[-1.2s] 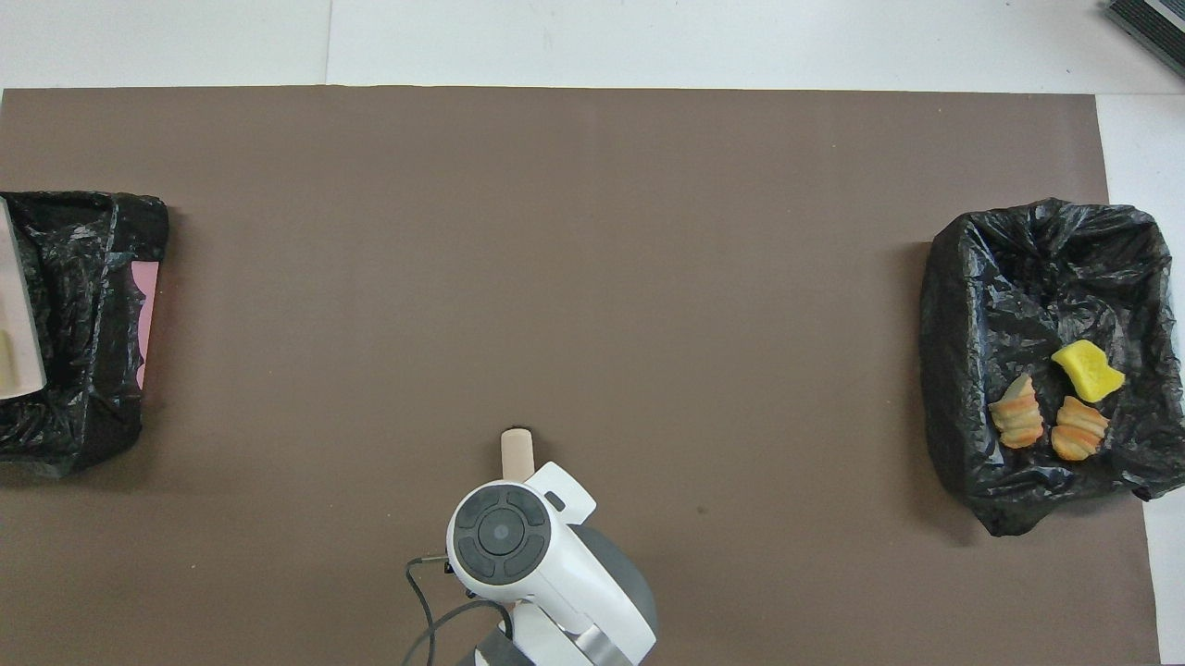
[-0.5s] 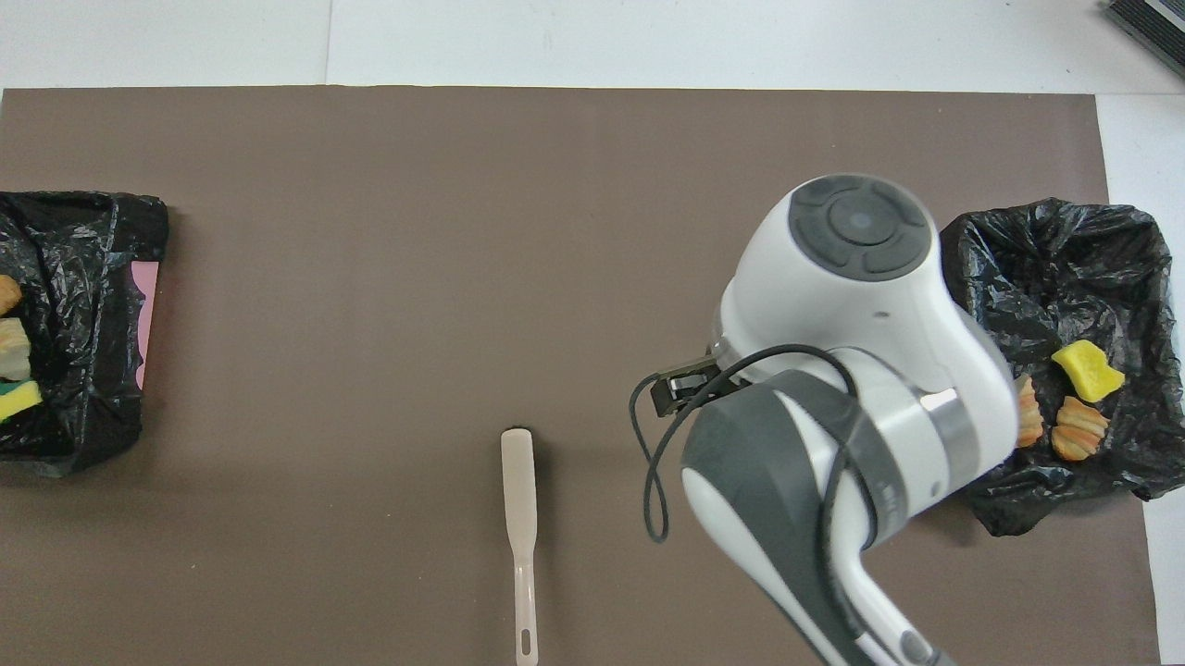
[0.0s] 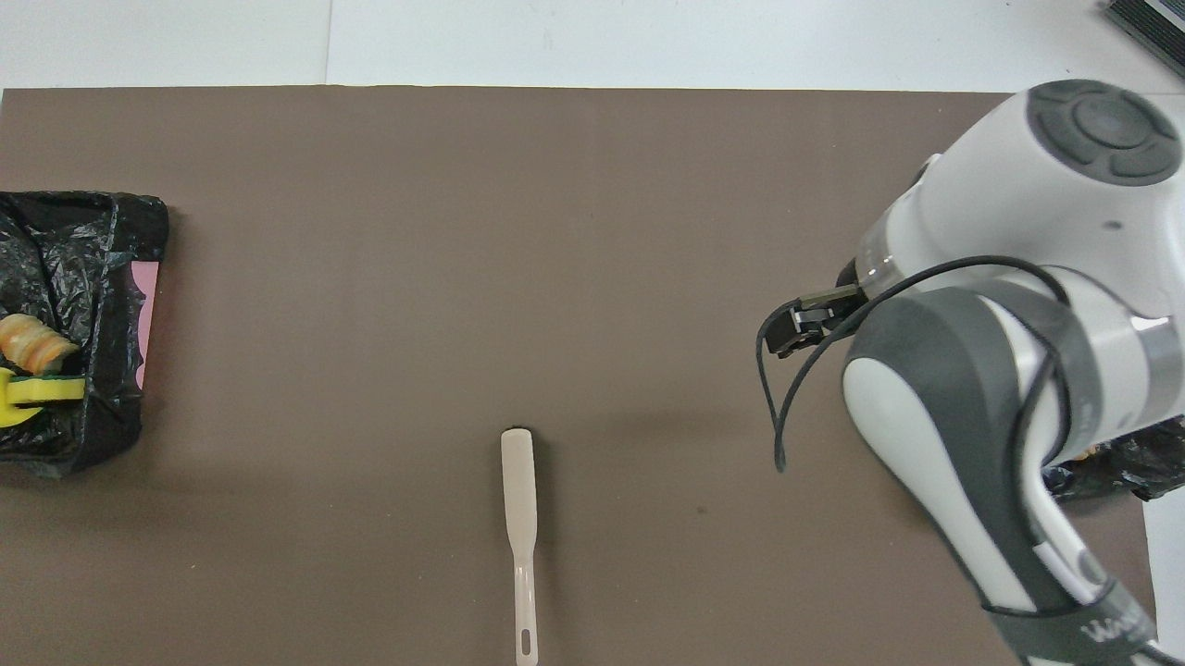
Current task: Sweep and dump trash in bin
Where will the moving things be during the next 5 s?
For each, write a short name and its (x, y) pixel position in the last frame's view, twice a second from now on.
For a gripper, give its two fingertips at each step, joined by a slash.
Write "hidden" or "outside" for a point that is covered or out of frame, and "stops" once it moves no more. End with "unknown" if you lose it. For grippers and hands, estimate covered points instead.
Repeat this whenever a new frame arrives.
beige dustpan: hidden (33, 322) (171, 270) (254, 246) (403, 210) (478, 188) (509, 229) stops
robot's left gripper: outside outside (58, 377)/(38, 359) (261, 349)/(236, 338) (433, 325)/(409, 323) (502, 294)/(480, 297) (528, 327)/(495, 329) (525, 323)/(456, 326) (322, 298)/(237, 291) (131, 286)/(25, 273) (89, 301)/outside
robot's right gripper: (921, 316)/(837, 326) (1073, 297)/(979, 304) (1109, 328)/(1013, 325) (1092, 327)/(998, 324) (1093, 324)/(999, 321) (1092, 324)/(999, 321) (1093, 324)/(999, 321) (1097, 324)/(1002, 321) (1078, 310)/(980, 313) stops

